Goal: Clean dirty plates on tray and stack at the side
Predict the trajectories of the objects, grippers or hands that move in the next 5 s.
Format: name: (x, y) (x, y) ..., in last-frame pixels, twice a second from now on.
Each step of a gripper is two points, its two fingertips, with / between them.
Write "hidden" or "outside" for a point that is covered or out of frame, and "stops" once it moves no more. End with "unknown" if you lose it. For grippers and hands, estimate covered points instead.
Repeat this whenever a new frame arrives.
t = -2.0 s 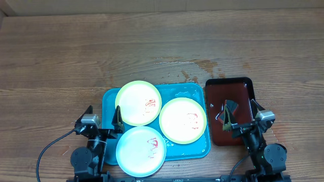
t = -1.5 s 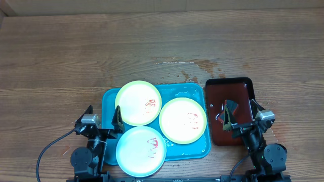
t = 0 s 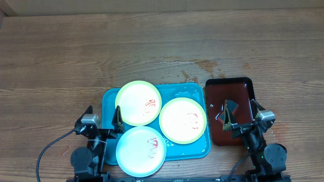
robot's left gripper: (93, 106)/(118, 107) (93, 106)/(118, 107) (93, 106)/(118, 107) (93, 106)/(118, 107) (93, 106)/(118, 107) (95, 106)/(120, 107) (97, 104)/(121, 104) (109, 84)/(130, 81) (126, 93)/(151, 96) (140, 91)/(165, 98) (140, 90)/(165, 98)
robot's right gripper: (226, 106)/(251, 101) (222, 111)/(246, 104) (226, 105)/(252, 98) (217, 95)/(243, 94) (216, 97)/(242, 101) (227, 97)/(256, 103) (228, 94)/(256, 101) (227, 94)/(256, 100) (225, 92)/(253, 99) (225, 92)/(251, 101) (219, 105)/(241, 117)

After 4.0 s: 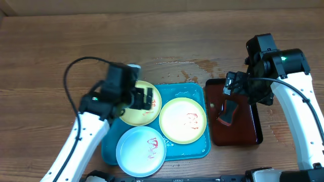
red and black sponge: (228, 112) (228, 112) (228, 112) (229, 113) (232, 112) (233, 106) (232, 101) stops
robot's left gripper: (126, 93)/(151, 96) (140, 91)/(165, 98) (140, 90)/(165, 98) (140, 91)/(165, 98) (140, 89)/(165, 97) stops
robot's right gripper: (225, 92)/(253, 99) (225, 92)/(251, 101) (219, 105)/(241, 117) (228, 102)/(243, 113) (236, 107)/(236, 107) (236, 92)/(236, 93) (222, 92)/(243, 95) (224, 96)/(246, 105) (221, 104)/(238, 113) (222, 107)/(236, 113) (229, 111)/(229, 111)

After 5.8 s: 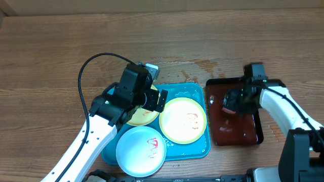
red and black sponge: (231, 103) (232, 102) (232, 102) (232, 103) (232, 106) (239, 114) (233, 115) (229, 114) (235, 103) (238, 101) (238, 101)
robot's left gripper: (141, 87)/(166, 95) (141, 87)/(166, 95) (141, 87)/(166, 95) (141, 87)/(166, 95) (144, 90)/(162, 96) (151, 93)/(153, 94) (150, 95)/(163, 101) (158, 103)/(165, 107) (156, 110)/(165, 115) (157, 119)/(165, 123) (157, 126)/(167, 127)
robot's right gripper: (225, 101)/(240, 107) (228, 96)/(238, 99) (227, 97)/(238, 101) (229, 100)/(234, 102) (233, 106)/(233, 106) (239, 113)/(239, 113) (232, 114)/(232, 114) (227, 113)/(227, 113) (235, 103)/(235, 103) (239, 99)/(239, 99) (239, 99)/(239, 99)

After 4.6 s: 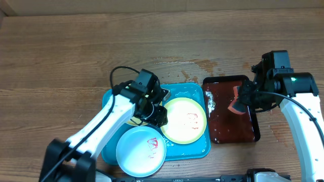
red and black sponge: (238, 101) (238, 101) (238, 102) (238, 102) (238, 102) (239, 105) (238, 104) (201, 111) (189, 112) (190, 116) (198, 114)
yellow-green plate: (183, 120) (183, 120) (185, 121) (188, 122) (185, 118) (183, 116) stops
robot's left gripper: (159, 120)/(166, 123) (157, 124)/(166, 125) (160, 118)/(166, 119) (165, 119)/(165, 119) (162, 118)/(162, 118) (160, 116)/(160, 116) (160, 110)/(160, 110) stops
robot's right gripper: (239, 99)/(239, 99) (239, 100)/(239, 100) (239, 100)/(239, 100) (239, 100)/(239, 100) (239, 100)/(239, 101) (240, 103)/(240, 103) (238, 103)/(238, 103) (201, 111)/(201, 111) (186, 107)/(186, 107) (192, 117)/(192, 117) (203, 115)/(203, 115)

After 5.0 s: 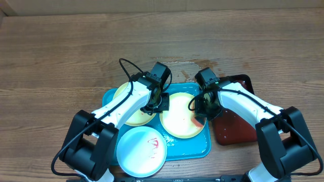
red and black sponge: (198, 114) (191, 111) (180, 114) (179, 117) (182, 120) (183, 120) (185, 119) (187, 118) (188, 117) (185, 114) (181, 114)
yellow-green plate: (183, 115) (183, 113) (184, 113) (183, 113) (183, 114) (183, 114) (184, 114) (185, 114) (188, 113) (191, 112) (195, 118)
yellow-green plate: (136, 103) (136, 104) (136, 104) (136, 104) (137, 104) (137, 104) (136, 104) (136, 103) (139, 102) (142, 101) (142, 101)
light blue plate: (142, 152) (143, 152) (143, 152) (143, 152) (143, 152) (143, 152) (143, 152) (144, 152) (146, 151) stops
teal tray: (156, 124) (157, 124) (157, 124) (157, 124) (157, 124) (157, 124) (157, 124) (159, 123) (160, 123) (164, 122) (164, 122)
black tub of reddish water: (234, 110) (234, 110) (234, 110) (234, 110) (234, 110) (234, 110) (234, 110) (234, 110) (236, 110) (239, 110) (242, 110)
robot's left gripper: (160, 110)/(160, 110) (161, 110)/(161, 110) (161, 109)/(161, 109) (161, 109)/(161, 109) (168, 109)/(169, 109) (158, 112)/(167, 112) (158, 123)/(168, 122) (164, 119)/(164, 119) (166, 115)/(167, 115) (169, 115)/(169, 115) (172, 117)/(172, 117)
robot's right gripper: (203, 115)/(203, 115) (188, 111)/(188, 111) (177, 112)/(177, 112) (185, 120)/(185, 120) (187, 120)/(187, 120) (186, 120)/(186, 120) (187, 119)/(187, 119) (189, 118)/(189, 118) (190, 117)/(190, 117) (184, 113)/(184, 113) (186, 114)/(186, 114)

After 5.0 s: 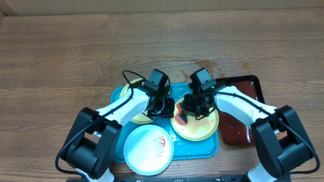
red and black sponge: (181, 114) (187, 115) (193, 117) (194, 116) (195, 116) (189, 116) (193, 110) (201, 103) (213, 96) (232, 90) (235, 89)
yellow-green plate: (195, 118) (196, 120) (197, 121) (197, 122) (197, 122) (193, 121) (193, 118) (194, 116) (197, 111) (202, 105) (205, 99)
black tub of reddish water: (242, 110) (242, 110) (243, 110) (243, 110) (243, 110) (243, 110) (243, 110) (243, 110) (244, 110) (248, 110) (249, 110)
robot's left gripper: (172, 117)/(172, 117) (173, 117)/(173, 117) (173, 117)/(173, 117) (173, 116)/(174, 116) (167, 116)/(178, 115) (169, 116)/(176, 115) (172, 115)/(172, 115) (171, 115)/(171, 115) (173, 112)/(173, 112) (178, 103)/(179, 103) (182, 96)/(182, 96)
robot's right gripper: (186, 114)/(186, 114) (192, 114)/(192, 114) (198, 115)/(198, 115) (202, 121)/(202, 121) (197, 116)/(199, 116) (187, 115)/(187, 115) (186, 112)/(186, 112) (196, 101)/(196, 101) (217, 91)/(217, 91) (237, 86)/(237, 86) (238, 85)/(239, 85)

